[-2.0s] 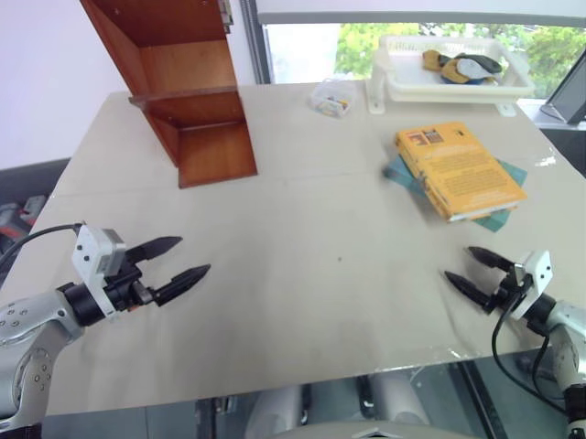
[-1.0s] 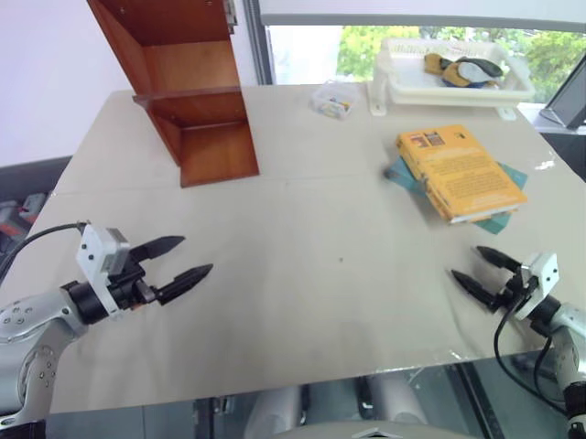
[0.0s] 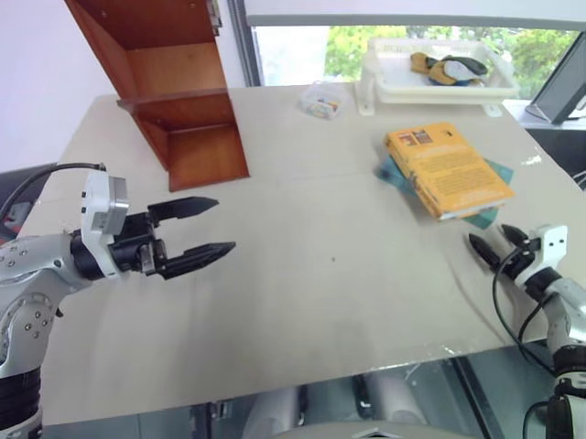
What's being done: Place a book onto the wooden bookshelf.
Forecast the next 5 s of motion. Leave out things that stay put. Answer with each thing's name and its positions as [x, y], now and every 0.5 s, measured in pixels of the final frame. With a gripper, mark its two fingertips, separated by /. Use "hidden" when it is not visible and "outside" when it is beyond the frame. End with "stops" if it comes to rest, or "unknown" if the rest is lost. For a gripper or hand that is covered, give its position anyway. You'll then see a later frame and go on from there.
yellow book: [449, 170] [442, 168] [434, 172] [427, 180] [420, 188] [420, 188] [420, 188] [418, 187] [391, 187] [372, 187] [372, 187]
teal book: [445, 182] [440, 180] [437, 184] [435, 192] [434, 200] [434, 200] [434, 200] [430, 199] [405, 199] [385, 199] [385, 199]
right gripper: [502, 225]/[469, 234] [471, 220]/[446, 233] [447, 237]/[429, 262] [423, 269]/[414, 305] [400, 300]/[398, 348] [441, 261]/[433, 288] [481, 221]/[472, 224] [492, 200]/[479, 187] [451, 201]/[445, 190] [432, 201]/[425, 192] [447, 183]/[423, 184]

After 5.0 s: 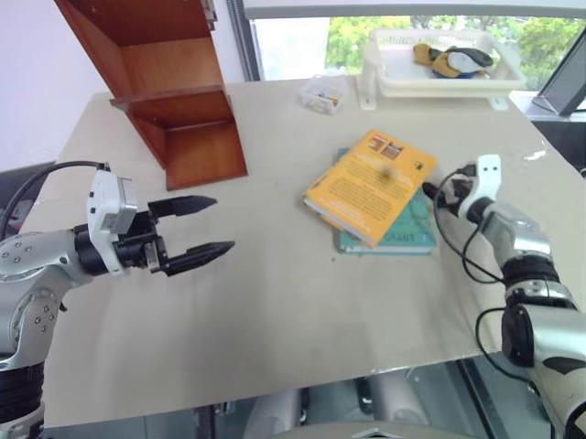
yellow book: [372, 187] [348, 189] [327, 192] [310, 195] [300, 194] [290, 193] [285, 193] [291, 193] [300, 191] [307, 190] [307, 190]
teal book: [385, 199] [365, 202] [345, 206] [329, 209] [327, 208] [326, 208] [326, 207] [332, 207] [337, 208] stops
left gripper: [217, 201]/[235, 242] [211, 194]/[230, 234] [203, 187]/[223, 223] [210, 182]/[226, 215] [195, 191]/[214, 227] [181, 200]/[201, 238] [177, 202]/[198, 238] [204, 194]/[212, 212] [248, 193]/[244, 207] [273, 193]/[274, 215] [281, 184]/[278, 211]
right gripper: [447, 183]/[423, 184] [436, 178]/[415, 187] [435, 177]/[412, 194] [443, 166]/[417, 189] [407, 159]/[382, 183] [371, 152]/[347, 176] [367, 145]/[343, 169] [429, 166]/[409, 200] [448, 206]/[435, 253] stops

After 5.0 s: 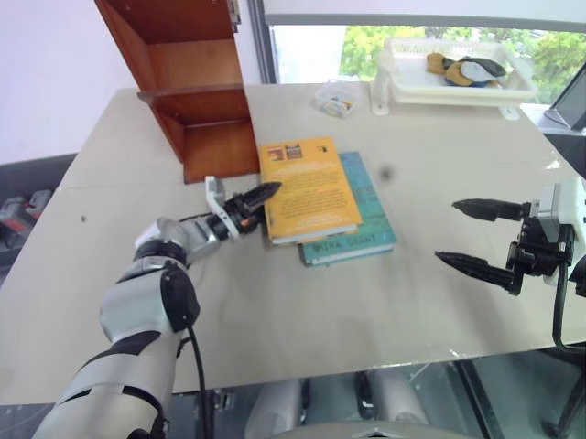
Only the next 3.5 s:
yellow book: [307, 190] [308, 190] [332, 142] [449, 82] [331, 24] [292, 31] [254, 52] [216, 72]
left gripper: [281, 184]/[278, 211] [283, 191]/[279, 207] [302, 146]/[298, 154] [395, 118]/[389, 103] [304, 22]/[302, 7] [270, 27]/[265, 16] [235, 51]/[231, 35] [200, 75]/[196, 55]
right gripper: [452, 205]/[435, 253] [454, 206]/[438, 257] [473, 201]/[457, 245] [536, 173]/[515, 208] [566, 175]/[563, 209] outside outside outside

